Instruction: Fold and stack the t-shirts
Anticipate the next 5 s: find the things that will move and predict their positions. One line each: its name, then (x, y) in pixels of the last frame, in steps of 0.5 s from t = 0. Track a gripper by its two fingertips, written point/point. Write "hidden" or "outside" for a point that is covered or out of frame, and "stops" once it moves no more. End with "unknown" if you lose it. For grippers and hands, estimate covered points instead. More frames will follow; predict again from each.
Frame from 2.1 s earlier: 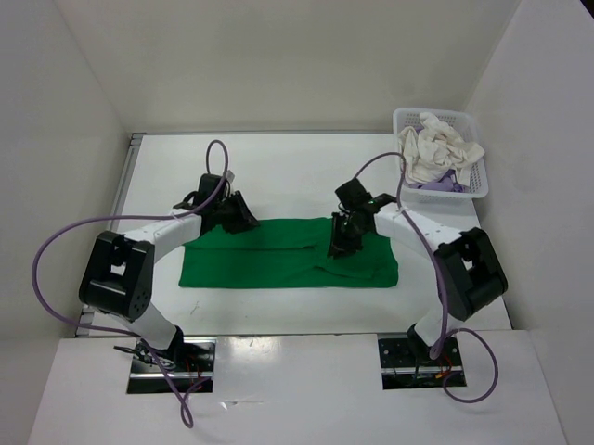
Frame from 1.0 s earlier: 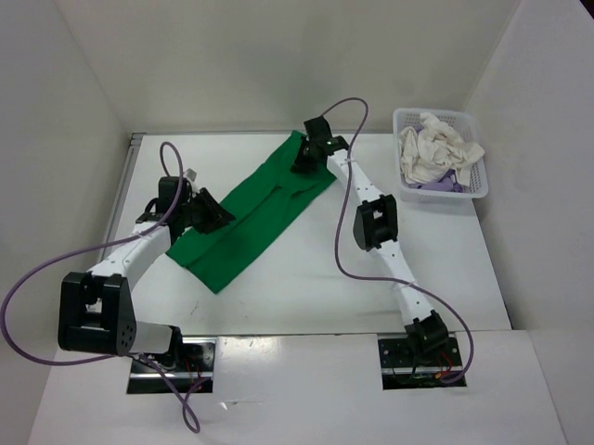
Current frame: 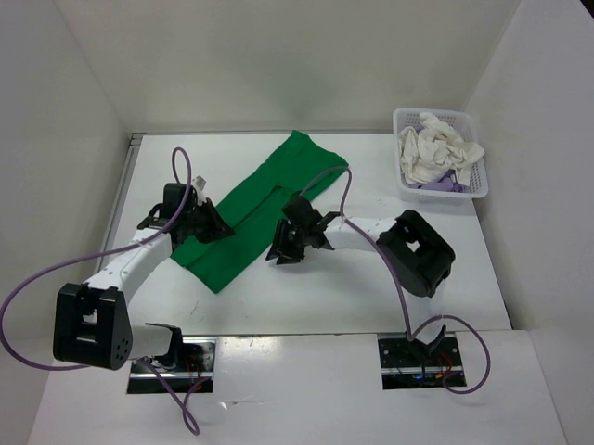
green t-shirt: (256, 210) (264, 215) (274, 222) (297, 235) stops
robot's left gripper: (233, 232)/(233, 232) (232, 233)/(233, 233) (231, 243)/(237, 241) (246, 279)/(252, 277) (259, 255)/(259, 255) (259, 259)/(259, 259) (246, 273)/(262, 266) (238, 289)/(255, 281) (238, 312)/(253, 304) (246, 311)/(255, 306) (251, 312)/(256, 309)
robot's right gripper: (268, 258)/(276, 261) (257, 248)/(258, 249) (304, 257)/(304, 257) (325, 264)/(333, 267) (343, 199)/(343, 199) (343, 188)/(343, 188) (329, 159)/(329, 159) (336, 166)/(336, 166) (334, 267)/(341, 269) (322, 303)/(331, 307) (320, 311)/(327, 315)

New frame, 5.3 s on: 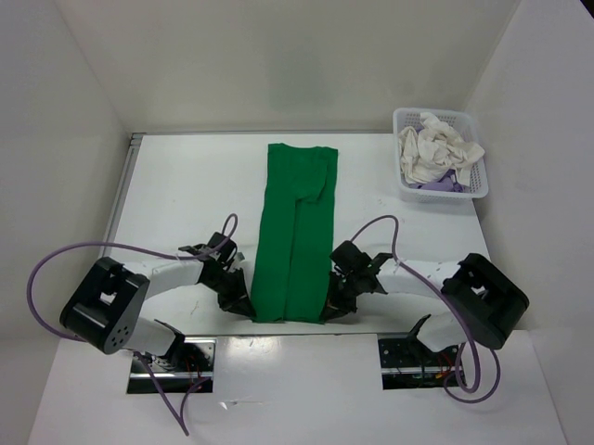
green t-shirt: (297, 233) (299, 215) (301, 202) (302, 199) (302, 199) (298, 210) (293, 225) stops
robot's left gripper: (254, 315)/(254, 315) (259, 263)/(259, 263) (271, 206)/(271, 206) (264, 210)/(270, 205) (283, 230)/(289, 226) (275, 252)/(280, 249) (256, 269)/(263, 265) (263, 271)/(270, 267) (257, 280)/(267, 274) (244, 269)/(255, 262) (247, 279)/(257, 272)
robot's right gripper: (321, 319)/(321, 319) (323, 265)/(323, 265) (332, 216)/(332, 216) (330, 208)/(336, 211) (330, 225)/(330, 225) (327, 249)/(327, 249) (322, 266)/(322, 266) (289, 248)/(289, 248) (284, 232)/(284, 232) (305, 233)/(305, 233) (324, 285)/(335, 289)

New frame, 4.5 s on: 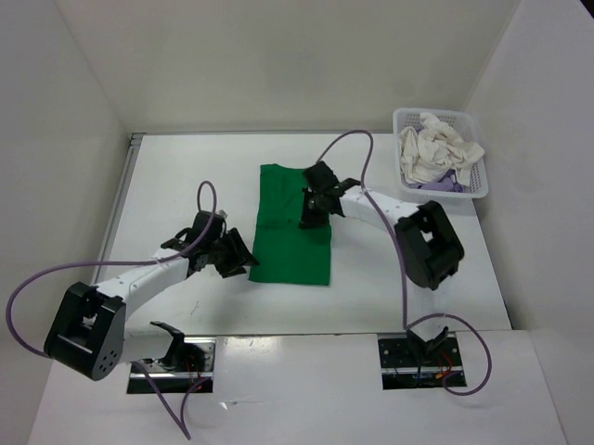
green t-shirt: (293, 225) (293, 225) (293, 225) (290, 232) (292, 230) (291, 215) (293, 213) (294, 211) (294, 211) (293, 211) (295, 205)
robot's left gripper: (246, 270)/(258, 263) (245, 279)/(256, 272) (253, 277)/(256, 275) (250, 288)/(250, 288) (251, 234)/(251, 234) (254, 187)/(255, 187) (252, 176)/(260, 170) (271, 194)/(277, 189) (262, 187)/(270, 180) (242, 193)/(258, 182) (263, 217)/(272, 212)
robot's right gripper: (300, 226)/(300, 227) (324, 284)/(335, 288) (323, 284)/(325, 285) (325, 294)/(325, 294) (336, 232)/(336, 232) (328, 191)/(328, 191) (328, 172)/(336, 175) (325, 224)/(325, 224) (328, 234)/(328, 234) (327, 221)/(334, 224) (329, 231)/(336, 234)

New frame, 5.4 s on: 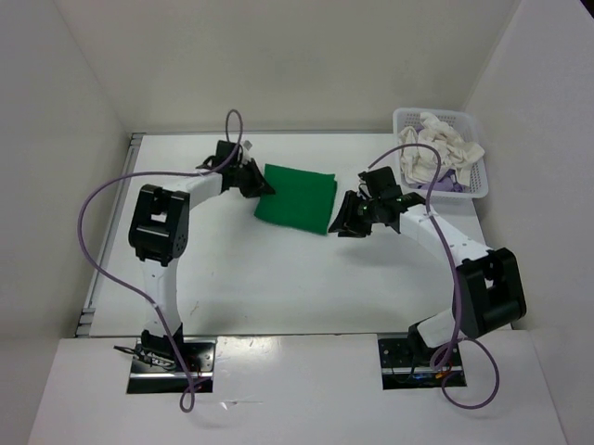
green t-shirt: (296, 199) (217, 177) (166, 162) stops
white t-shirt: (438, 150) (438, 150) (438, 150) (438, 150) (438, 150) (437, 149) (434, 146) (367, 102) (301, 198) (282, 271) (282, 271)
robot's left gripper: (272, 192)/(272, 192) (161, 173)/(167, 163) (148, 198)/(158, 179) (242, 221)/(247, 217) (277, 259)/(288, 254) (280, 261)/(291, 257) (279, 262)/(291, 257) (262, 224)/(273, 216) (199, 211)/(208, 198) (218, 244)/(236, 233) (241, 266)/(242, 266)
robot's right gripper: (330, 230)/(338, 233) (331, 230)/(338, 233) (331, 241)/(338, 244) (334, 224)/(334, 224) (411, 142)/(419, 149) (433, 147)/(446, 158) (433, 149)/(433, 149) (406, 15)/(406, 15) (326, 125)/(329, 128) (345, 199)/(360, 208) (334, 246)/(354, 254)

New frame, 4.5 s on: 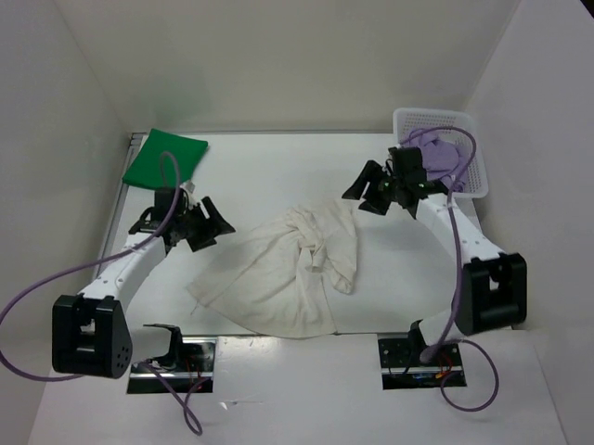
white t-shirt: (282, 271) (282, 271) (282, 271) (282, 271) (281, 262) (274, 233) (276, 219) (279, 218) (290, 214) (297, 208) (299, 207)
robot's left gripper: (217, 240)/(233, 230) (241, 267)/(242, 266) (228, 188)/(228, 188) (226, 244)/(251, 234) (243, 265)/(244, 265) (218, 204)/(218, 204) (190, 197)/(214, 185) (211, 272)/(225, 258) (220, 254)/(220, 254) (195, 210)/(209, 199) (200, 230)/(208, 219)
robot's right gripper: (343, 197)/(358, 206) (337, 243)/(357, 252) (339, 231)/(339, 231) (315, 219)/(332, 221) (332, 224)/(332, 224) (361, 200)/(361, 200) (365, 190)/(365, 190) (352, 204)/(352, 204) (355, 208)/(355, 208) (362, 232)/(362, 232) (360, 230)/(360, 230)

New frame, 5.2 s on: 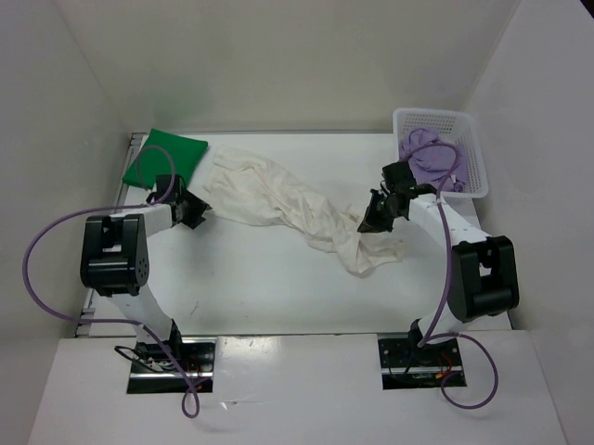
white t-shirt: (299, 207) (299, 207) (284, 192) (287, 211) (286, 212) (286, 212) (286, 212) (285, 200) (279, 201) (278, 201) (296, 177)
robot's left gripper: (203, 218)/(209, 209) (206, 209)/(206, 209) (164, 183)/(164, 183) (176, 223)/(176, 223) (181, 230)/(181, 230) (184, 231)/(184, 231) (185, 230)/(185, 230) (183, 227)/(183, 227) (181, 220)/(181, 220) (185, 207)/(185, 207) (165, 164)/(165, 164)
robot's right gripper: (360, 230)/(360, 230) (359, 229)/(359, 229) (348, 173)/(348, 173) (362, 206)/(375, 214) (329, 260)/(343, 263) (325, 253)/(344, 256) (330, 249)/(330, 249) (343, 125)/(355, 131) (366, 223)/(382, 229) (358, 214)/(358, 214) (360, 138)/(360, 138)

